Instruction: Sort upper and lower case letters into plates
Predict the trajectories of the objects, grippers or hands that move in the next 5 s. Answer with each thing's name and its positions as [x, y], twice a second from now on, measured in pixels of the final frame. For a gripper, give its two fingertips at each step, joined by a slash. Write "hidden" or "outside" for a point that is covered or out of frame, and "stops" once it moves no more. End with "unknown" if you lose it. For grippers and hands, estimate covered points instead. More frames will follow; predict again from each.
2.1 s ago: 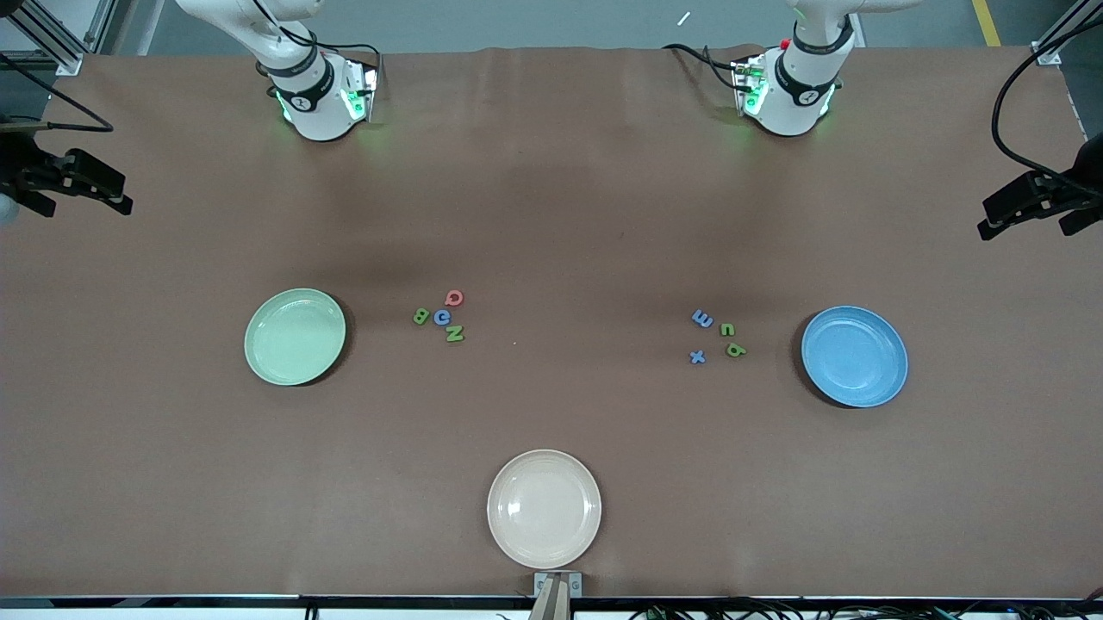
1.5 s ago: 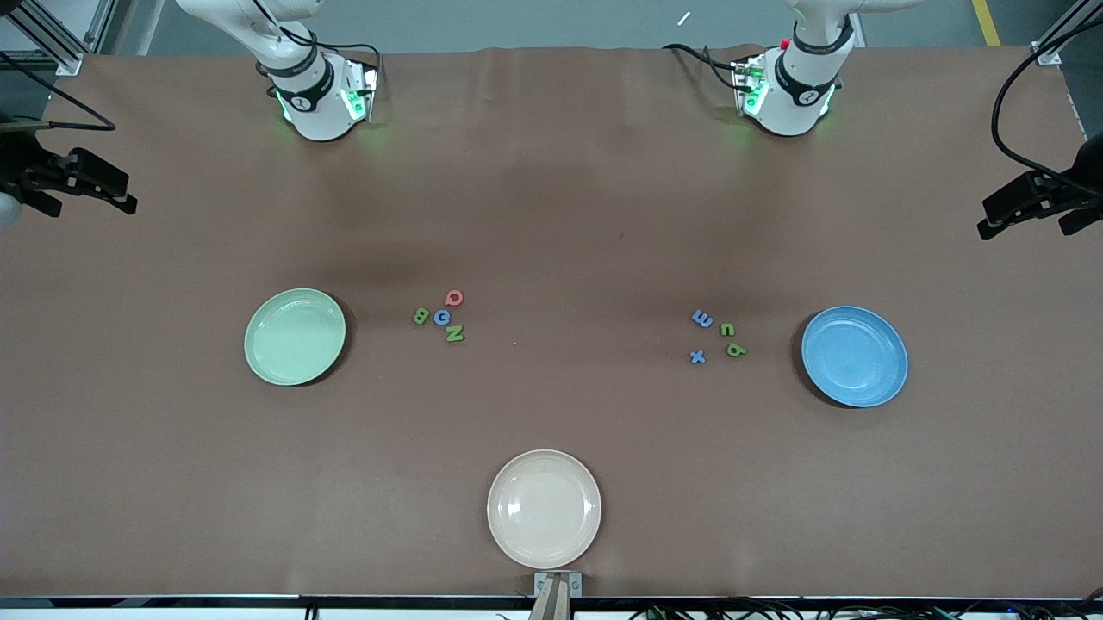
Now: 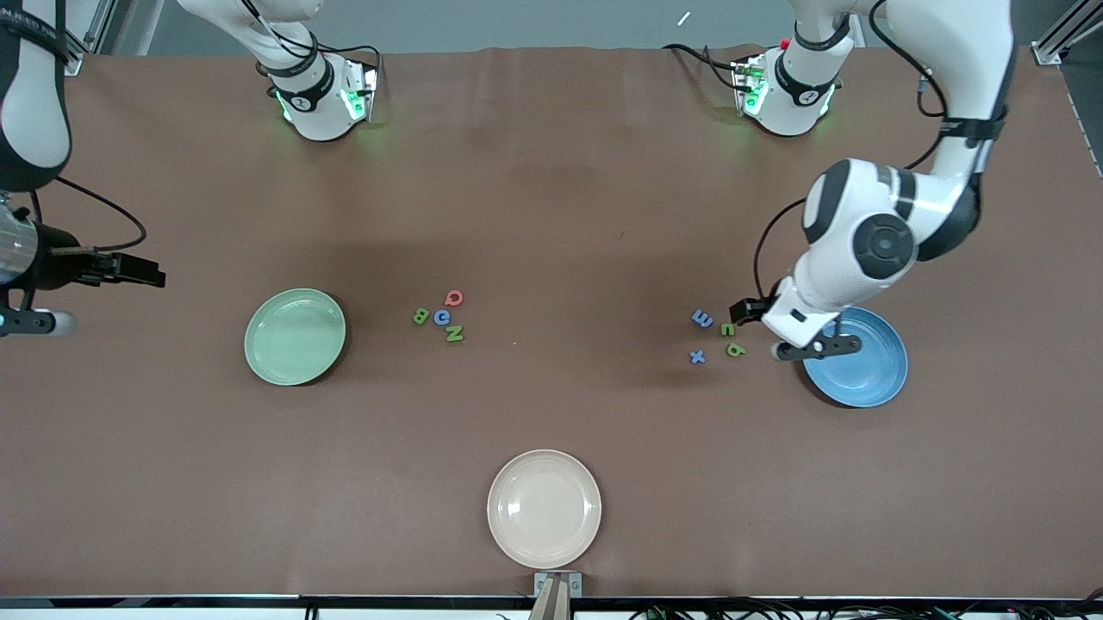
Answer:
robot's left gripper: [739, 321]/[788, 316] [721, 325]/[759, 322] [719, 336]/[748, 334] [716, 337]/[742, 335] [716, 335]/[739, 334] [717, 333]/[734, 332] [717, 331]/[730, 331] [777, 323]/[790, 323] [852, 328]/[865, 330] [840, 335]/[853, 337] [838, 334]/[851, 336]
robot's right gripper: [103, 280]/[162, 281] [144, 273]/[196, 286] [219, 294]/[267, 312] [322, 312]/[359, 327] [373, 318]/[405, 331] [391, 321]/[421, 335] [402, 317]/[432, 331] [400, 314]/[430, 328] [407, 309]/[433, 322] [414, 311]/[428, 317] [399, 317]/[410, 323]

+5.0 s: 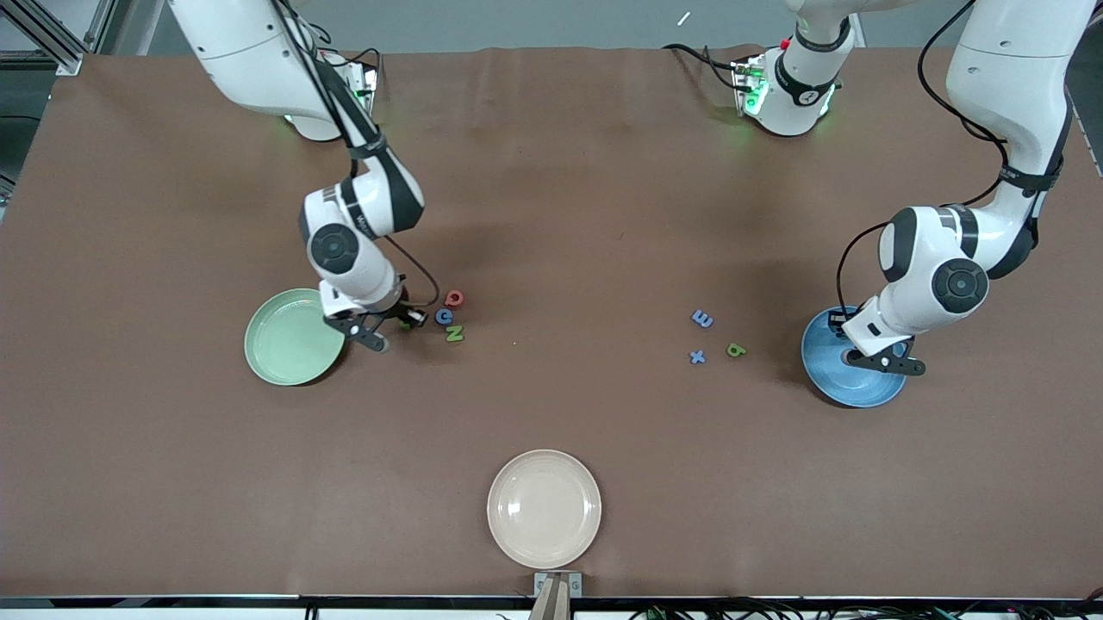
green letter B: [408, 319] hidden hidden [305, 322] [305, 322] hidden [305, 322] [305, 322] [305, 322] [305, 322] hidden
green letter N: [455, 332] [455, 332] [455, 332] [455, 332] [455, 332] [455, 332] [455, 332] [455, 332] [455, 332] [454, 334] [391, 346]
robot's left gripper: [839, 334]/[851, 336] [838, 336]/[865, 341] [794, 341]/[843, 349] [723, 341]/[769, 348] [720, 346]/[758, 351] [723, 351]/[753, 353] [726, 353]/[746, 354] [730, 358]/[749, 359] [801, 352]/[821, 353] [859, 343]/[879, 346] [860, 347]/[879, 351]
robot's right gripper: [402, 317]/[413, 322] [303, 333]/[316, 337] [291, 324]/[303, 327] [296, 319]/[313, 324] [282, 327]/[324, 337] [344, 327]/[389, 333] [407, 332]/[452, 330] [434, 337]/[474, 334] [439, 335]/[471, 333] [448, 334]/[464, 333] [391, 347]/[407, 346]

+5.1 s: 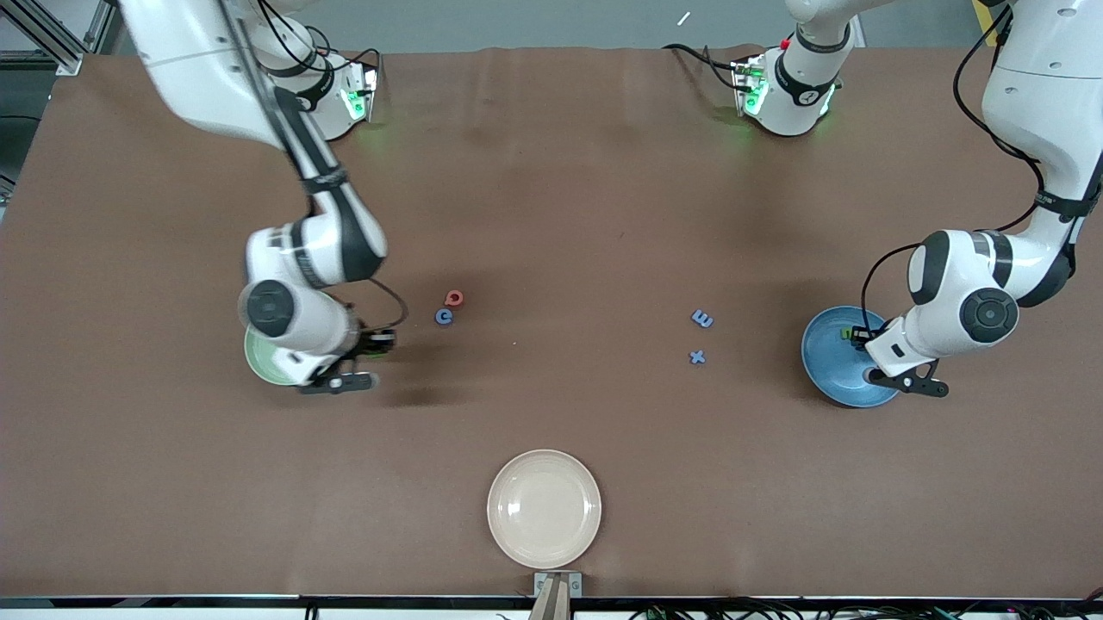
green letter N: [374, 350] hidden [274, 341] [277, 340] [278, 339] hidden hidden hidden [278, 339] stops
robot's left gripper: [859, 347]/[878, 351] [857, 348]/[882, 354] [803, 357]/[853, 361] [699, 368]/[745, 358] [682, 380]/[717, 368] [685, 366]/[713, 358] [686, 359]/[706, 354] [696, 355]/[709, 353] [785, 343]/[799, 343] [832, 343]/[846, 344] [823, 353]/[836, 354]
robot's right gripper: [366, 350]/[383, 348] [279, 350]/[296, 347] [268, 344]/[285, 342] [269, 340]/[285, 338] [247, 338]/[290, 332] [286, 328]/[333, 331] [366, 323]/[411, 329] [403, 320]/[446, 328] [420, 317]/[460, 326] [430, 317]/[464, 324] [439, 319]/[456, 323]

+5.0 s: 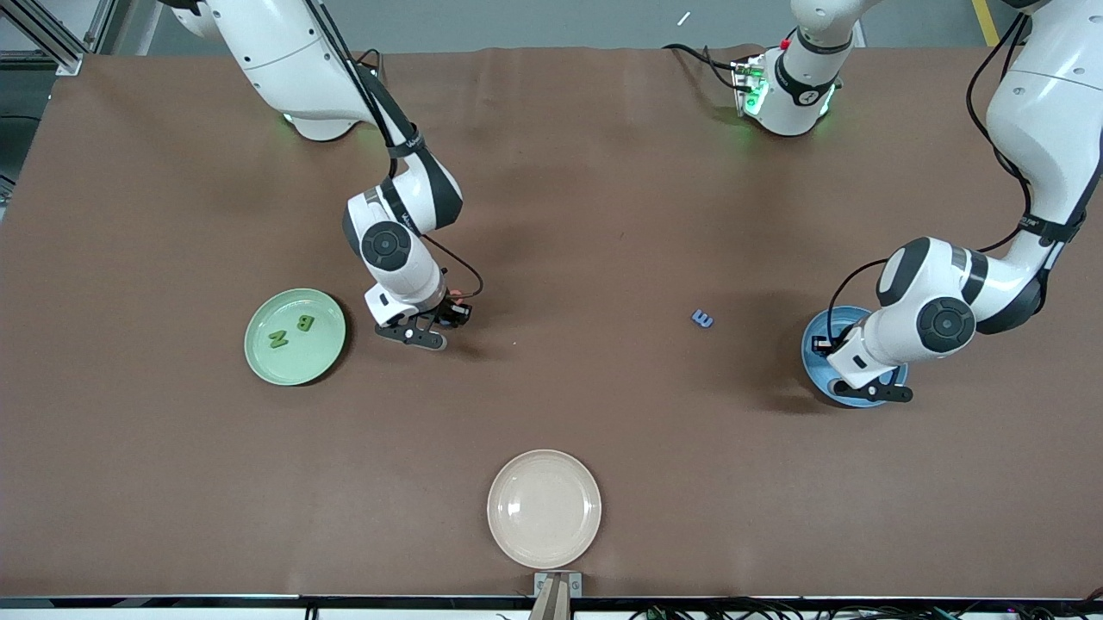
robot's left gripper: [823, 353]/[836, 354] [823, 354]/[836, 355] [820, 354]/[841, 356] [786, 350]/[834, 354] [740, 352]/[780, 329] [711, 349]/[739, 316] [698, 332]/[720, 308] [694, 331]/[715, 310] [695, 333]/[713, 313] [693, 330]/[708, 313] [694, 328]/[702, 319]
robot's right gripper: [438, 319]/[458, 323] [431, 319]/[446, 322] [351, 331]/[368, 332] [297, 340]/[313, 340] [309, 340]/[324, 340] [303, 340]/[329, 340] [310, 335]/[353, 335] [384, 311]/[429, 314] [428, 303]/[471, 309] [434, 300]/[475, 307] [445, 298]/[473, 302]

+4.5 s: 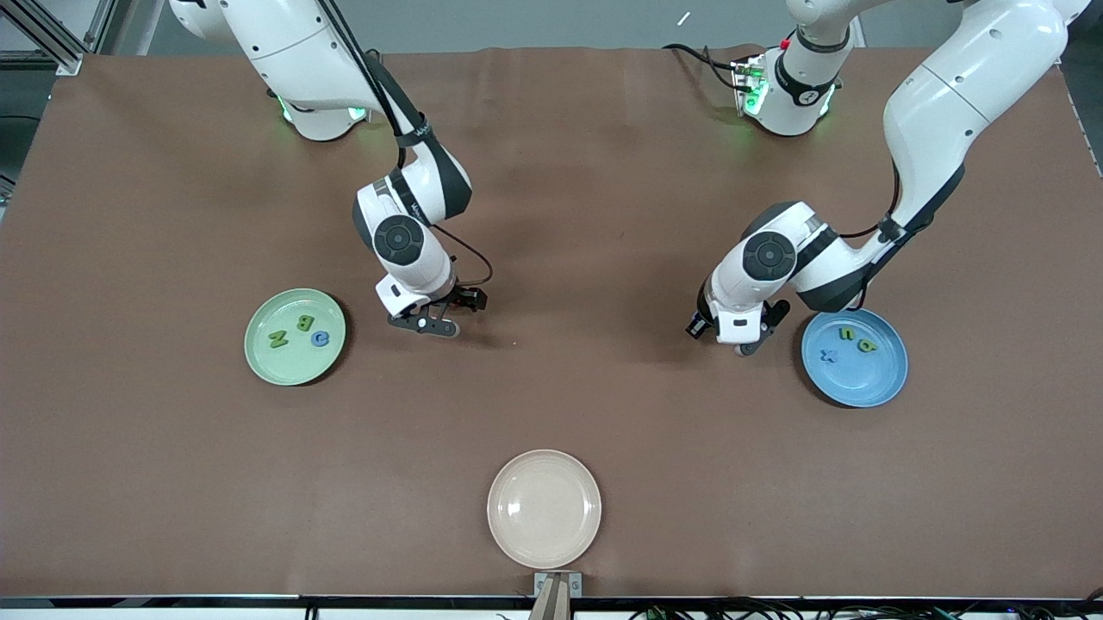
red letter Q: hidden hidden [443, 312] hidden hidden [276, 352] [289, 354] stops
blue letter m: [701, 319] hidden hidden hidden hidden [860, 372] stops
robot's left gripper: [693, 329]/[707, 313] [694, 328]/[702, 319] [718, 343]/[727, 335] [809, 355]/[823, 351] [860, 362]/[873, 359] [850, 374]/[863, 372] [849, 379]/[874, 375] [866, 370]/[916, 361] [870, 368]/[919, 359] [882, 357]/[934, 352] [913, 311]/[972, 306]
robot's right gripper: [434, 300]/[475, 307] [445, 298]/[473, 302] [451, 299]/[466, 302] [393, 322]/[409, 324] [290, 344]/[306, 343] [276, 347]/[292, 345] [281, 354]/[297, 351] [281, 356]/[303, 352] [262, 350]/[305, 346] [198, 317]/[250, 313] [131, 286]/[188, 285]

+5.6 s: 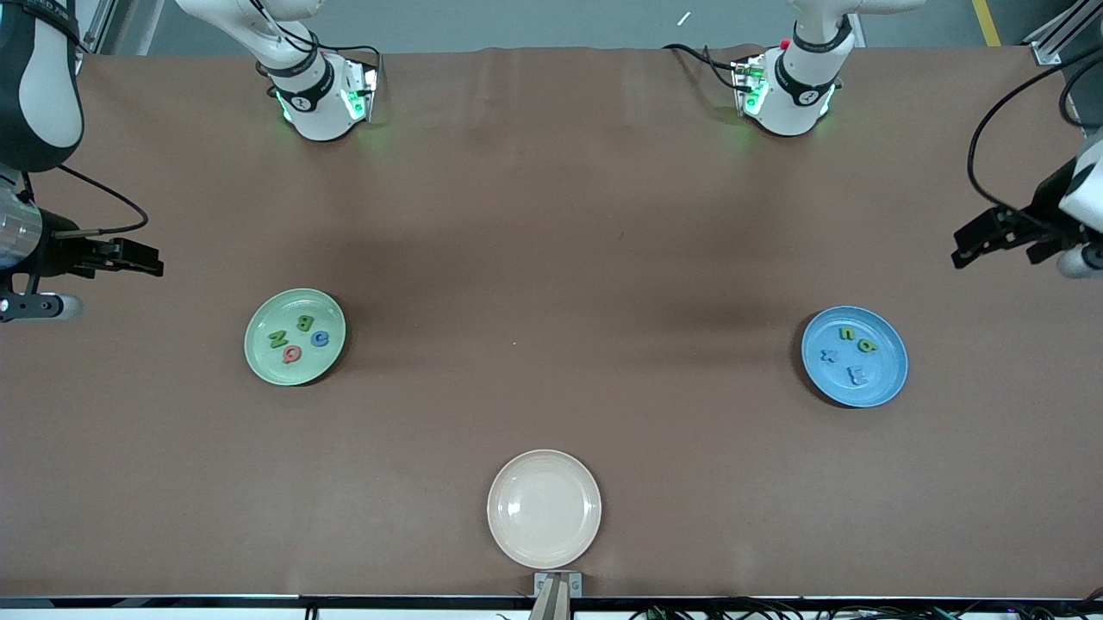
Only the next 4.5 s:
robot's left gripper: [956, 264]/[1024, 260] [999, 224]/[1077, 220] [957, 239]/[1033, 239] stops
robot's right gripper: [98, 272]/[160, 270] [96, 273]/[158, 271] [72, 277]/[138, 275] [73, 273]/[139, 271] [80, 271]/[144, 269] [66, 238]/[133, 236] [44, 203]/[115, 200] [60, 209]/[129, 203] stops

